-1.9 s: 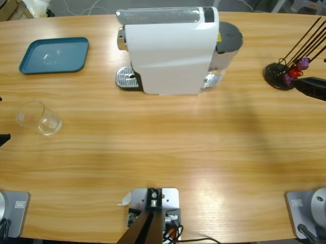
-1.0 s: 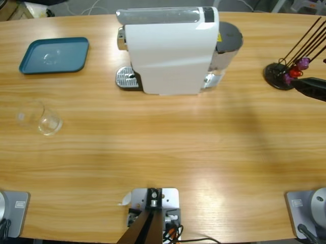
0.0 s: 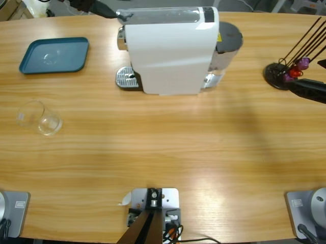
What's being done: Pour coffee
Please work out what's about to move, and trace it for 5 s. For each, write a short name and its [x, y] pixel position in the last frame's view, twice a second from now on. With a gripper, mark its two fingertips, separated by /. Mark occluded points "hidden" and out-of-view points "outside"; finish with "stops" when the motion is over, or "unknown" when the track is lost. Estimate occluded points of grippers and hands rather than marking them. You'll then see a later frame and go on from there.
silver coffee machine lid: [158, 16] [158, 16] [158, 16] [163, 13] [183, 5] [190, 6] [197, 6] stops
robot's left gripper: [111, 7]/outside [117, 11]/[119, 7] [116, 7]/[116, 7] [116, 3]/[116, 3] outside outside [39, 40]/[52, 75] [39, 44]/[52, 79] [40, 48]/[53, 82] [41, 50]/[55, 85] [44, 56]/[57, 90]
robot's right gripper: [302, 85]/outside [302, 85]/outside [302, 84]/outside [301, 84]/outside [301, 84]/outside [323, 62]/outside [303, 71]/outside [298, 69]/[318, 73] [302, 70]/[313, 72] [304, 70]/[305, 70] [304, 70]/[304, 70]

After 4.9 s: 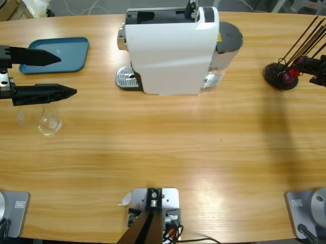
purple coffee capsule: [301, 62] hidden hidden [291, 7] [168, 7] [129, 7] [134, 8] [138, 8] [139, 7] [142, 5] hidden
robot's left gripper: [43, 55]/[56, 89] [44, 54]/[58, 89] [47, 54]/[60, 89] [49, 56]/[62, 91] [32, 53]/[44, 93] [33, 59]/[45, 98] [36, 64]/[47, 104] [38, 71]/[49, 110] [38, 71]/[49, 110] stops
robot's right gripper: [304, 70]/[304, 70] [317, 60]/[317, 60] outside [310, 25]/[310, 25] outside [154, 6]/[154, 6] [158, 12]/[158, 12] [154, 9]/[154, 9] [158, 6]/[158, 6] [161, 3]/[161, 3] [161, 3]/[161, 3]

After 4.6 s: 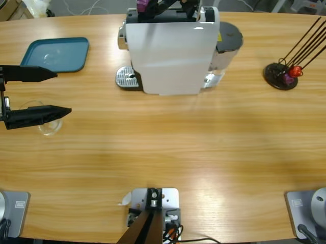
silver coffee machine lid: [199, 6] [199, 6] [199, 6] [199, 6] [199, 6] [199, 6] [196, 6] [192, 6] [185, 6] [164, 6] [158, 9]
robot's left gripper: [38, 72]/[49, 111] [39, 74]/[50, 112] [39, 74]/[50, 112] [39, 74]/[50, 112] [30, 71]/[41, 109] [26, 69]/[38, 105] [26, 70]/[38, 106] [29, 76]/[41, 111] [30, 79]/[42, 114] stops
robot's right gripper: [161, 3]/[161, 3] [161, 4]/[161, 4] [154, 26]/outside outside [194, 24]/[194, 24] outside outside outside outside outside [135, 2]/[135, 2]

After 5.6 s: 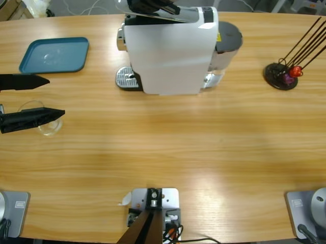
robot's left gripper: [30, 80]/[42, 114] [30, 81]/[43, 115] [30, 82]/[43, 116] [32, 82]/[45, 116] [29, 77]/[44, 110] outside/[15, 104] outside/[26, 105] outside/[29, 111] [4, 119]/[40, 116] outside/[27, 109] [16, 113]/[46, 116]
robot's right gripper: [138, 5]/[138, 5] [139, 8]/[139, 8] [138, 10]/[138, 10] [135, 21]/[135, 21] [116, 5]/outside [127, 1]/outside [150, 61]/[190, 37] [150, 64]/[189, 41] [151, 64]/[189, 42] [165, 22]/outside [224, 81]/[258, 52]

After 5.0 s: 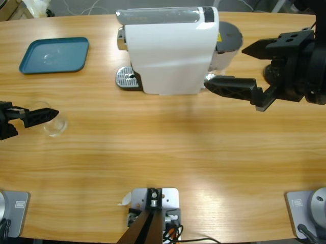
clear glass cup: [44, 119] [44, 119] [44, 119] [44, 119] [50, 111] [59, 99] [91, 67] [106, 70] [115, 67] [120, 66] [120, 66]
robot's left gripper: [16, 113]/[46, 116] [7, 112]/[40, 117] [12, 116]/[46, 120] [25, 118]/[47, 120] [35, 117]/[35, 117] [49, 95]/[49, 95] [85, 57]/[85, 57] [101, 65]/[101, 65] [113, 60]/[113, 60] [118, 56]/[120, 61] [114, 48]/[125, 71]
robot's right gripper: [224, 81]/[258, 52] [221, 83]/[254, 55] [220, 85]/[253, 58] [217, 87]/[251, 60] [215, 85]/[249, 59] [225, 62]/[263, 36] [253, 53]/[291, 31] [270, 91]/[303, 61] [271, 94]/[304, 65] [271, 93]/[303, 65] [265, 93]/[297, 64]

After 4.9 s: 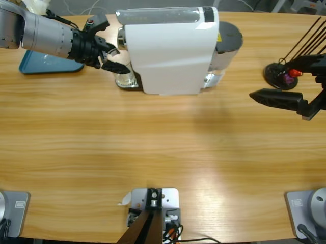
robot's left gripper: [114, 48]/[125, 71] [110, 46]/[122, 69] [71, 32]/[88, 58] [39, 66]/[62, 77] [41, 75]/[65, 85] [48, 81]/[72, 91] [48, 82]/[73, 91] [50, 83]/[74, 93] [50, 84]/[75, 93] [53, 85]/[77, 95] [53, 85]/[78, 96]
robot's right gripper: [267, 94]/[298, 65] [265, 91]/[296, 63] [302, 35]/[302, 35] outside outside outside [220, 2]/[220, 2] [217, 4]/[217, 4] [201, 8]/outside outside outside

